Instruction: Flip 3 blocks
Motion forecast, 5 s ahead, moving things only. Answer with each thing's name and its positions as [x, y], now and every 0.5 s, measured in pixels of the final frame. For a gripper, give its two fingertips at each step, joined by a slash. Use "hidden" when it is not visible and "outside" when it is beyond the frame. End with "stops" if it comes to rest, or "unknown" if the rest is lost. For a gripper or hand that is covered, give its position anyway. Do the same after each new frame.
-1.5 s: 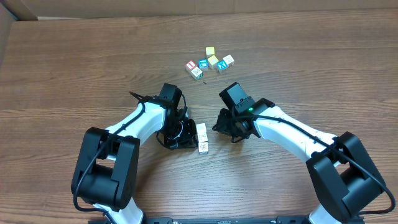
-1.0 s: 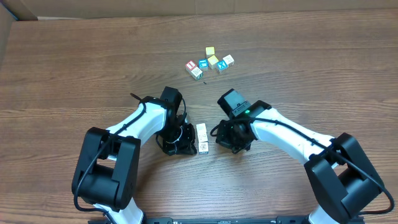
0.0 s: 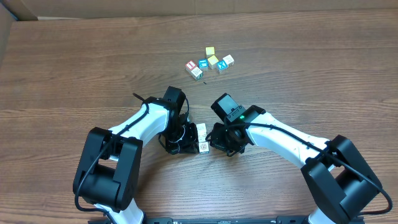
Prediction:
robot's left gripper: [197, 151]/[197, 151] [197, 151]/[197, 151] [189, 120]/[189, 120] [197, 113]/[197, 113] [197, 117]/[197, 117] [197, 117]/[197, 117] [188, 115]/[188, 115] [160, 122]/[163, 120] [154, 123]/[164, 117] [126, 108]/[151, 94] [125, 108]/[149, 94]
robot's right gripper: [217, 147]/[217, 147] [217, 155]/[217, 155] [204, 169]/[204, 169] [207, 164]/[207, 164] [206, 158]/[206, 158] [205, 156]/[205, 156] [212, 157]/[212, 157] [234, 116]/[262, 119] [247, 110]/[277, 112] stops

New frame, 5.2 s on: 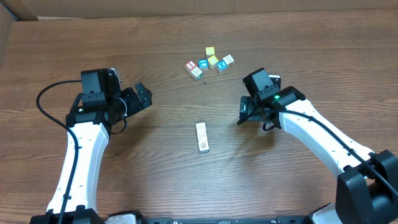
robot's left gripper: [125, 108]/[149, 94] [124, 108]/[149, 94] [124, 108]/[149, 94] [124, 108]/[149, 95] [124, 108]/[149, 94] [124, 108]/[149, 95] [124, 108]/[149, 94] [124, 108]/[149, 94] [124, 108]/[149, 94] [121, 104]/[146, 91] [101, 115]/[132, 104]
robot's right gripper: [247, 110]/[277, 112] [256, 92]/[290, 97] [315, 101]/[350, 110] [343, 135]/[373, 142] [350, 139]/[394, 126] [320, 121]/[359, 117] [299, 123]/[333, 122] [293, 127]/[329, 124] stops

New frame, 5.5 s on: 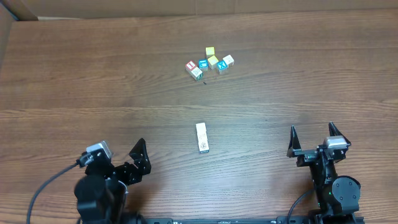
robot's left gripper: [112, 150]/[141, 141] [88, 122]/[126, 126] [95, 122]/[132, 127] [118, 125]/[148, 126] [125, 130]/[156, 132] stops

